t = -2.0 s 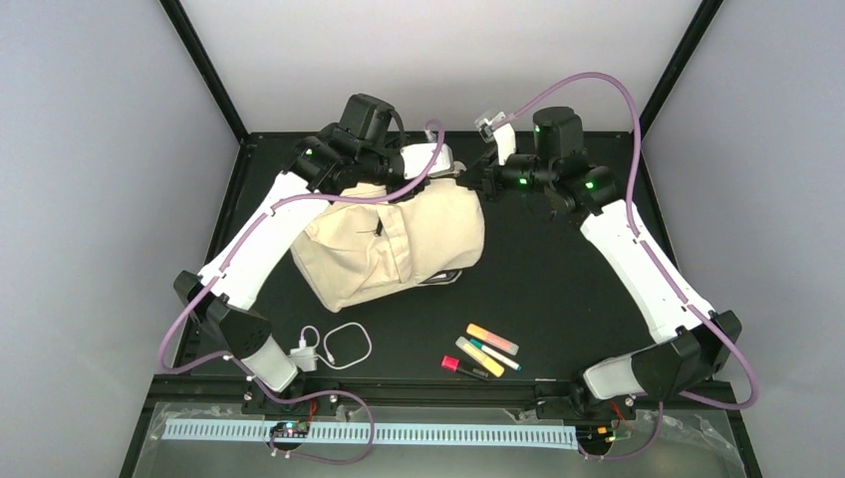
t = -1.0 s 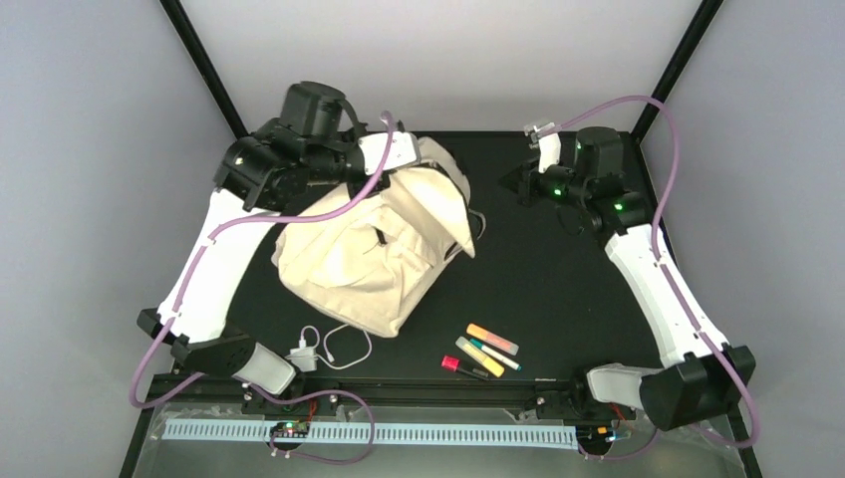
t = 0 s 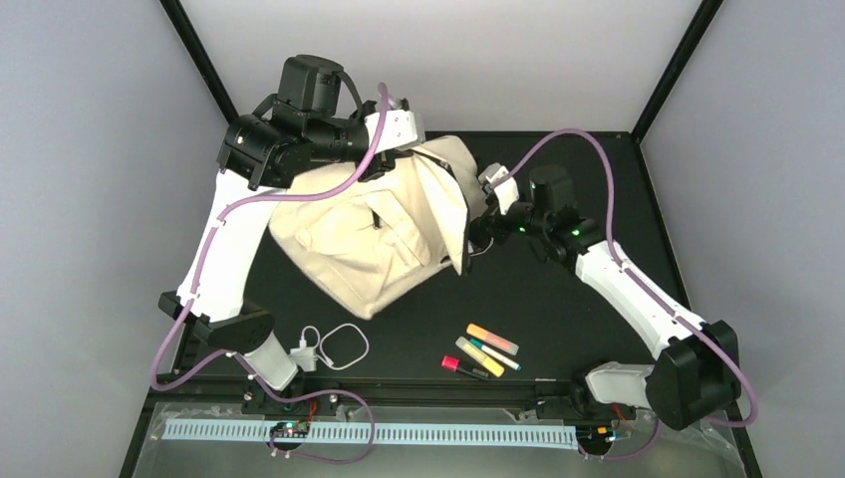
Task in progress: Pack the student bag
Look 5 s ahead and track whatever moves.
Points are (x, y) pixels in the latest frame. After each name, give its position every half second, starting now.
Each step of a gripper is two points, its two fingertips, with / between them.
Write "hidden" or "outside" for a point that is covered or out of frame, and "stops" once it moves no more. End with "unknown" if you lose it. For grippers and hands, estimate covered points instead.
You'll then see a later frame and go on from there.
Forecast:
cream backpack: (376, 221) (399, 215) (442, 203) (441, 196) (437, 194) (434, 195) (430, 200) stops
left gripper: (413, 156)/(413, 152) (401, 176)/(401, 172) (410, 207)/(411, 201) (406, 216)/(406, 211) (394, 224)/(394, 220) (395, 216)/(395, 212) (392, 211)/(394, 207) (395, 207)/(396, 203) (400, 208)/(400, 204) stops
right gripper: (466, 228)/(470, 239) (483, 164)/(486, 169) (486, 142)/(487, 148) (482, 139)/(484, 145) (476, 135)/(478, 141) (479, 146)/(483, 154) (480, 169)/(487, 182) (426, 207)/(432, 215) (412, 203)/(415, 207) (430, 193)/(431, 197) (488, 176)/(489, 180)

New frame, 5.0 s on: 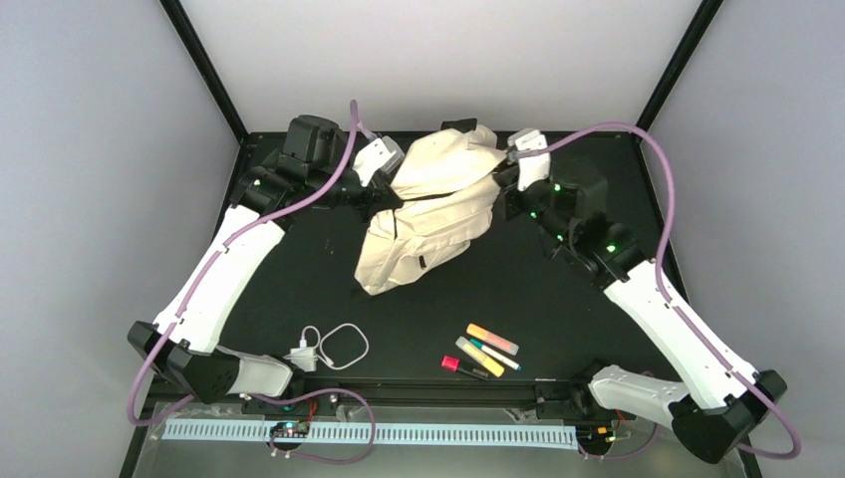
cream backpack: (428, 206) (425, 209) (413, 216) (404, 224) (404, 224) (397, 221) (379, 221) (386, 220) (393, 220) (389, 219) (382, 214)
left gripper: (403, 206)/(403, 202) (393, 207)/(393, 203) (407, 192)/(410, 178) (437, 175)/(431, 165) (433, 169)/(433, 164) (411, 163)/(411, 159) (398, 157)/(398, 153) (399, 153)/(399, 149) (401, 150)/(401, 146) (378, 161)/(379, 154) (344, 169)/(347, 159)
right gripper: (492, 174)/(494, 178) (504, 169)/(506, 173) (465, 152)/(466, 156) (450, 152)/(452, 156) (466, 160)/(467, 164) (485, 176)/(487, 180) (467, 214)/(472, 226) (450, 221)/(456, 231) (432, 227)/(439, 234) (417, 219)/(419, 223) (405, 203)/(407, 207)

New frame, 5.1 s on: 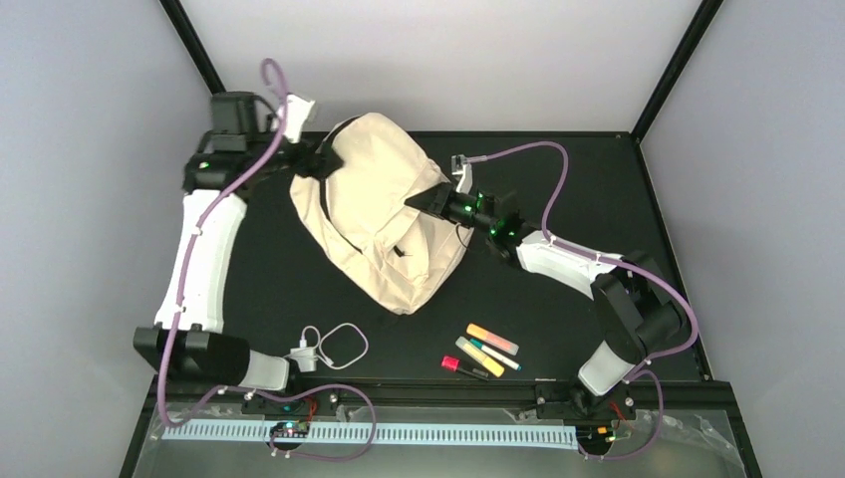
cream backpack: (382, 214) (396, 210) (401, 210) (401, 223) (399, 224) (399, 224) (399, 224) (395, 219) (396, 214) stops
left gripper: (339, 170)/(343, 160) (331, 246)/(334, 232) (361, 223)/(361, 219) (364, 221)/(364, 217) (370, 221)/(370, 217) (371, 219)/(371, 215) (372, 218)/(372, 214) (372, 213)/(372, 209) (372, 207)/(372, 203) (375, 199)/(375, 195) (377, 194)/(377, 190)
right gripper: (404, 201)/(405, 205) (401, 181)/(403, 185) (396, 181)/(397, 185) (413, 178)/(417, 186) (389, 226)/(393, 233) (402, 209)/(405, 214) (415, 189)/(418, 194) (453, 179)/(457, 187) (452, 200)/(462, 211) (419, 209)/(430, 217) (411, 201)/(417, 206)

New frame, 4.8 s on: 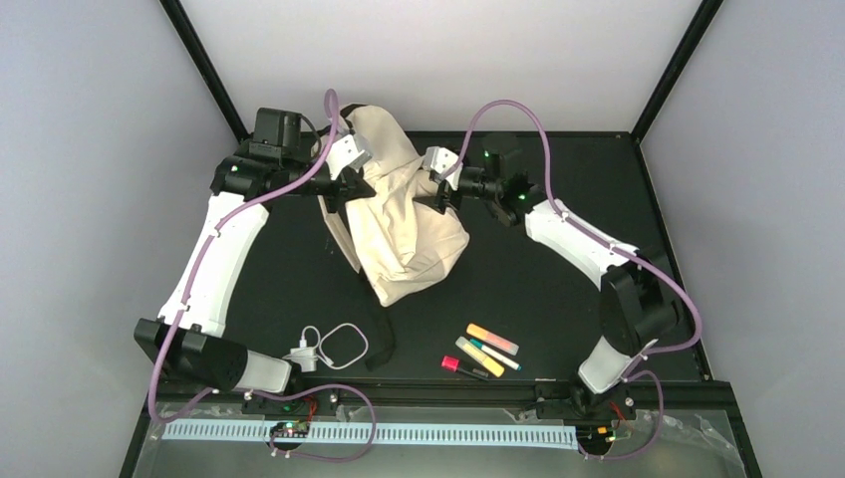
cream backpack: (393, 209) (393, 205) (398, 194) (413, 173) (420, 220) (423, 233) (419, 241) (411, 255) stops
left gripper: (376, 195)/(376, 191) (376, 190)/(376, 186) (369, 177)/(369, 173) (374, 165)/(374, 161) (379, 221)/(379, 217) (397, 204)/(398, 200) (404, 203)/(407, 201) (405, 209)/(408, 206) (377, 192)/(386, 186) (303, 293)/(318, 282) (306, 332)/(320, 326)
right gripper: (412, 198)/(419, 203) (415, 202)/(418, 206) (430, 192)/(431, 196) (431, 200)/(433, 206) (411, 259)/(413, 265) (405, 260)/(407, 266) (397, 255)/(400, 265) (402, 255)/(407, 269) (406, 251)/(407, 267) (434, 256)/(435, 270) (423, 265)/(428, 273)

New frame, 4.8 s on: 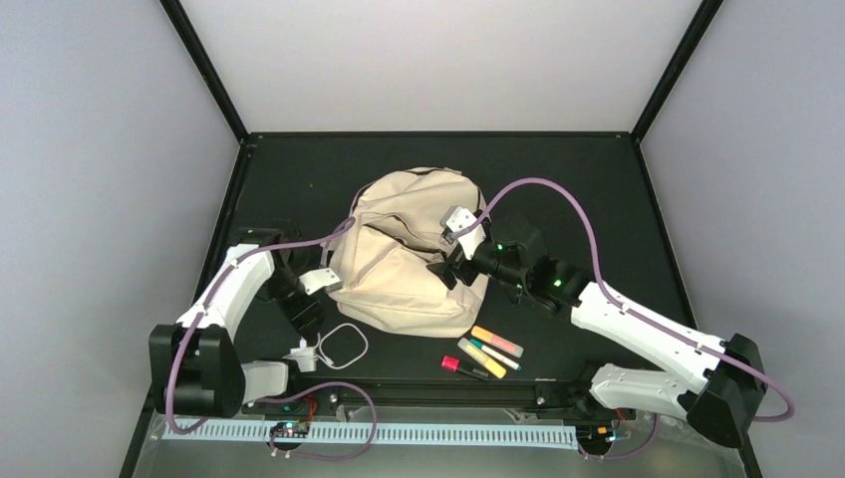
white charger with cable: (327, 349) (323, 325) (318, 301) (332, 278) (349, 258) (349, 256) (349, 256) (355, 255) (379, 238) (390, 229) (396, 229)
left gripper: (304, 342)/(319, 337) (310, 312)/(322, 306) (316, 281)/(324, 276) (331, 251)/(338, 244) (346, 225)/(353, 217) (348, 223)/(355, 214) (350, 223)/(357, 213) (338, 246)/(357, 215) (339, 300)/(351, 287) (342, 313)/(349, 308) (348, 288)/(352, 284)
right gripper: (428, 264)/(432, 272) (415, 266)/(420, 274) (402, 268)/(408, 276) (367, 271)/(378, 278) (334, 268)/(349, 274) (335, 245)/(349, 251) (339, 239)/(350, 242) (343, 230)/(352, 235) (377, 217)/(386, 219) (393, 211)/(402, 213) (400, 211)/(410, 213)

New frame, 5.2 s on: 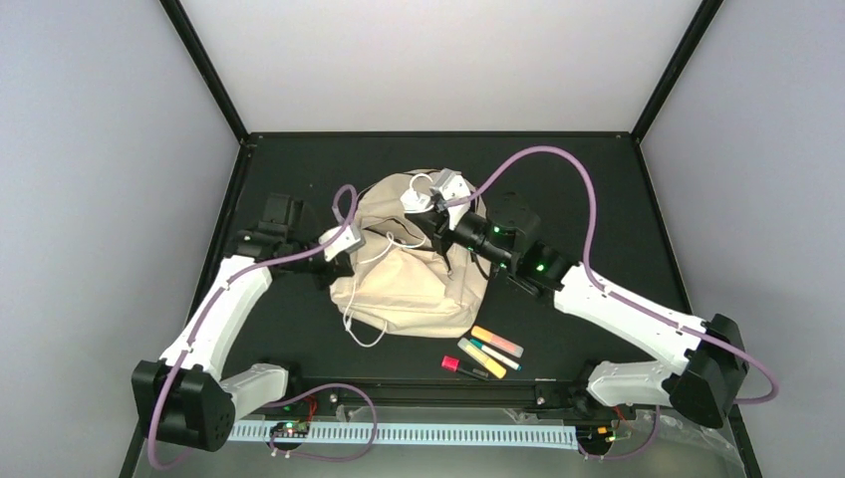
white charger with cable: (399, 230) (406, 209) (419, 206) (424, 238) (418, 237) (416, 240) (413, 249) (414, 256) (412, 260) (410, 259) (400, 252)
left gripper: (351, 276)/(354, 272) (368, 175)/(370, 170) (399, 193)/(410, 182) (384, 231)/(397, 226) (374, 263)/(384, 260) (380, 260)/(384, 257) (379, 248)/(382, 245) (383, 257)/(385, 255) stops
right gripper: (404, 211)/(413, 213) (405, 208)/(414, 210) (413, 197)/(422, 200) (421, 221)/(428, 222) (405, 214)/(413, 217) (398, 227)/(407, 232) (395, 235)/(406, 242) (396, 236)/(413, 247) (404, 278)/(416, 285) (408, 280)/(414, 285) (399, 255)/(403, 258)

